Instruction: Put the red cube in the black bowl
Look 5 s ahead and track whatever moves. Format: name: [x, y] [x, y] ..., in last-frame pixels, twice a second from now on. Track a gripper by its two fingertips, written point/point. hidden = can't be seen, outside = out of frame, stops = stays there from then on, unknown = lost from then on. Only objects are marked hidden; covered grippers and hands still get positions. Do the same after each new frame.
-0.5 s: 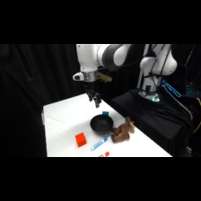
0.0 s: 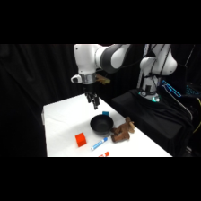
red cube: [81, 140] [81, 140] [81, 140] [81, 140] [81, 140] [81, 140] [81, 141] [80, 138] [80, 133] [83, 125] [88, 120]
robot gripper: [96, 109]/[89, 102] [89, 119]/[84, 112] [82, 129]/[79, 121] [79, 138]/[77, 130] [81, 142]/[79, 135] [82, 145]/[79, 137] [82, 145]/[80, 139] [82, 142]/[80, 136] [82, 136]/[79, 131] [85, 129]/[82, 124] [91, 122]/[87, 118]

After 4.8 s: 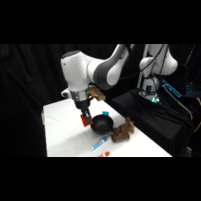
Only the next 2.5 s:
red cube: [87, 120] [91, 119] [96, 118] [100, 118] [100, 120] [100, 123]
robot gripper: [89, 123]/[85, 118] [93, 122]/[90, 117] [98, 120]/[94, 116] [102, 119]/[98, 116] [103, 120]/[99, 115] [105, 121]/[99, 115]

